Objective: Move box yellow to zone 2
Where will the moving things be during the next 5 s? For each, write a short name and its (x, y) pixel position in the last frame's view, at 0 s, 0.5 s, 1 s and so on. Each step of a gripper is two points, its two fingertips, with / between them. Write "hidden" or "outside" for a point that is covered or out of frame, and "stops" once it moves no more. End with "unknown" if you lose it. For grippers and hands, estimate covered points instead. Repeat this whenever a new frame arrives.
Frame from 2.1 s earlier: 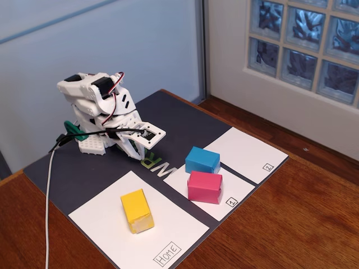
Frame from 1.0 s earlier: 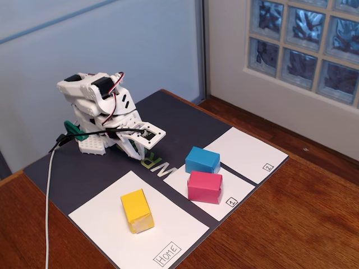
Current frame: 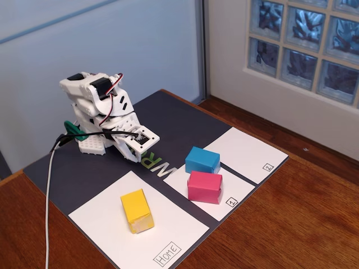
yellow box: (137, 211) (137, 211) (137, 211) (137, 211) (137, 211) (137, 211) (137, 211) (137, 211) (134, 204) (137, 176) (152, 144)
gripper: (132, 160)/(132, 160) (133, 151)/(133, 151) (137, 140)/(137, 140) (129, 158)/(129, 158) (138, 178)/(114, 186) (153, 190)/(114, 204) (154, 200)/(118, 214) (146, 207)/(119, 217) (141, 203)/(123, 209) (144, 174)/(126, 182) (157, 144)/(140, 153)

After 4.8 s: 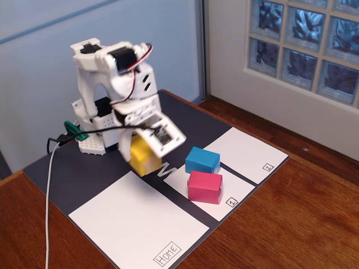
yellow box: (144, 155) (168, 122) (190, 109) (205, 119) (221, 128) (233, 137) (240, 144) (241, 147) (236, 148) stops
gripper: (151, 150)/(133, 159) (173, 118)/(160, 127) (193, 106)/(183, 117) (208, 112)/(198, 123) (221, 118)/(211, 129) (237, 132)/(226, 142) (245, 139)/(234, 149) (245, 143)/(234, 153) (242, 144)/(227, 157) (247, 139)/(231, 154) (248, 131)/(229, 149)

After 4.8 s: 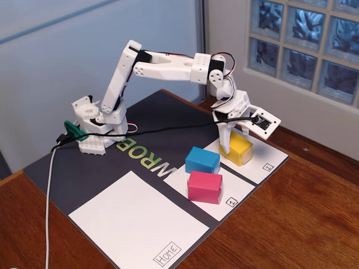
gripper: (247, 136)/(230, 152) (246, 127)/(226, 145) (231, 122)/(213, 138) (201, 115)/(200, 115) (168, 117)/(168, 117) (137, 136)/(137, 136) (136, 149)/(136, 149) (136, 159)/(136, 159) stops

